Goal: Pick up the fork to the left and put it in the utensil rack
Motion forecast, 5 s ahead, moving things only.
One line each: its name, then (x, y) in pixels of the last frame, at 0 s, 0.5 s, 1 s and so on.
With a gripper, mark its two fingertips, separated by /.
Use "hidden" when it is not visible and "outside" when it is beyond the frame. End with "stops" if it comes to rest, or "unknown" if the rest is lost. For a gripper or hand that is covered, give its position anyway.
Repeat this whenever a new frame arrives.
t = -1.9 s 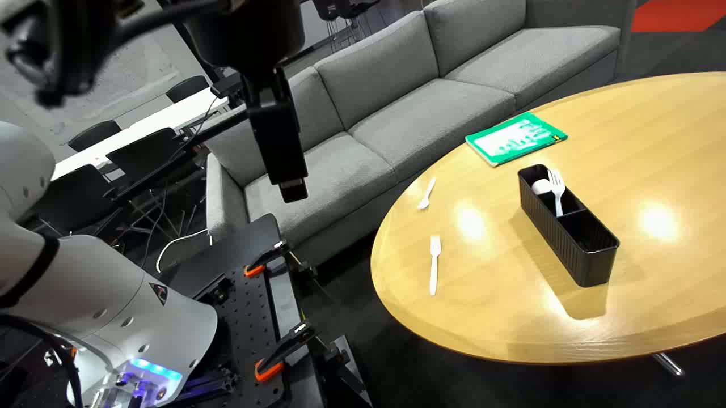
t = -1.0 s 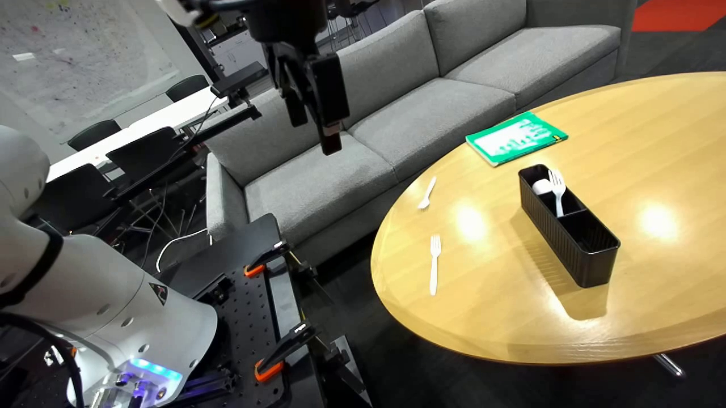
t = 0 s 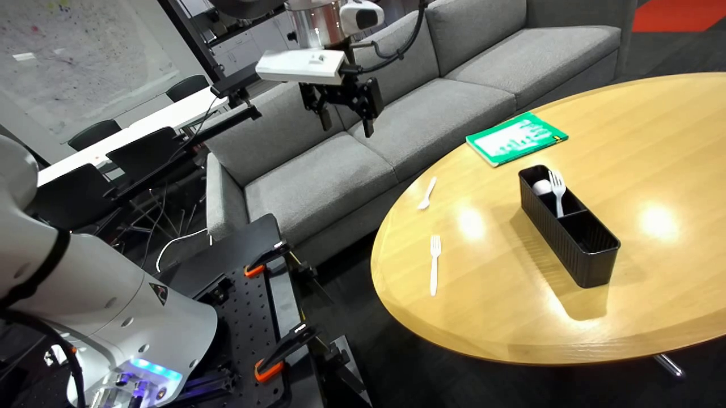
white plastic spoon: (427, 195) (427, 195) (427, 195) (427, 195) (427, 195) (427, 195) (427, 195) (429, 193) (435, 187) (440, 182) (472, 152)
gripper: (369, 133)/(331, 128) (378, 133)/(338, 131) (404, 139)/(368, 144) (435, 156)/(402, 162) (440, 173)/(409, 177) (435, 182)/(406, 185) (438, 186)/(410, 189) (442, 192)/(418, 194) (436, 195)/(429, 196) (439, 187)/(436, 187) (475, 150)/(471, 151)

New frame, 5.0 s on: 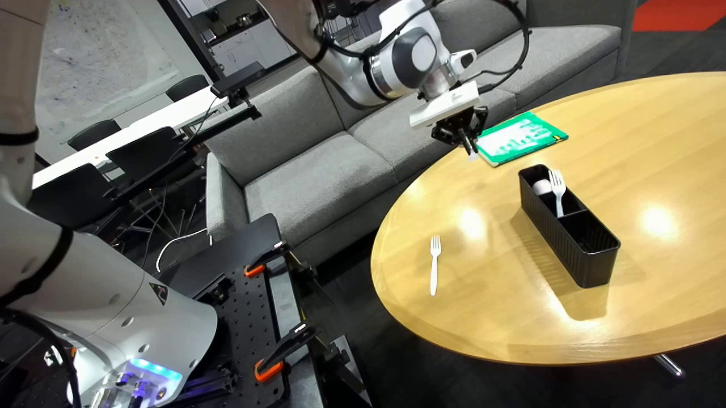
white plastic spoon: (472, 152) (484, 127) (484, 126) (528, 131) (564, 136) (572, 150) (571, 168) (569, 178) (571, 203) (574, 215) (574, 215)
gripper: (475, 150)/(471, 151) (491, 128)/(486, 131) (492, 129)/(487, 132) (528, 136)/(524, 140) (573, 134)/(570, 139) (571, 155)/(570, 159) (574, 169)/(572, 172) (569, 181)/(567, 185) (570, 176)/(560, 193) (571, 148)/(548, 183) (559, 106)/(529, 140)

